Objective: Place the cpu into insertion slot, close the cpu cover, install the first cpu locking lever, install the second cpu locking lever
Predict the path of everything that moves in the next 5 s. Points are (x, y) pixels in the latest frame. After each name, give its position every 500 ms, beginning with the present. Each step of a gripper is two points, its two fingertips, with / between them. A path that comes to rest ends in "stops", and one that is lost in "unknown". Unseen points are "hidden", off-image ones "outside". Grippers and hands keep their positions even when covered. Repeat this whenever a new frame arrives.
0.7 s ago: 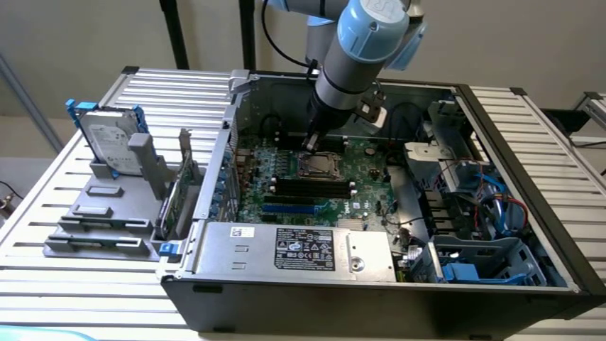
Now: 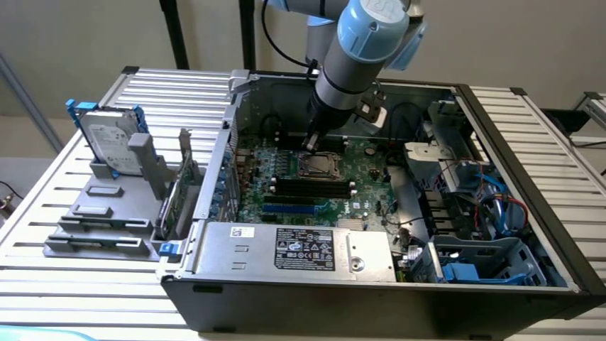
metal CPU locking lever: (303, 151) (303, 151) (303, 152) (303, 154) (303, 155) (303, 156) (303, 158) (303, 159) (302, 161) stops
gripper: (310, 149)/(310, 149) (309, 149)/(310, 149) (309, 149)/(309, 149) (310, 152)/(310, 151) (310, 155)/(310, 155) (310, 157)/(310, 157) (310, 158)/(310, 157) (310, 160)/(310, 160) (306, 162)/(306, 162) (303, 164)/(303, 164) (302, 167)/(302, 167)

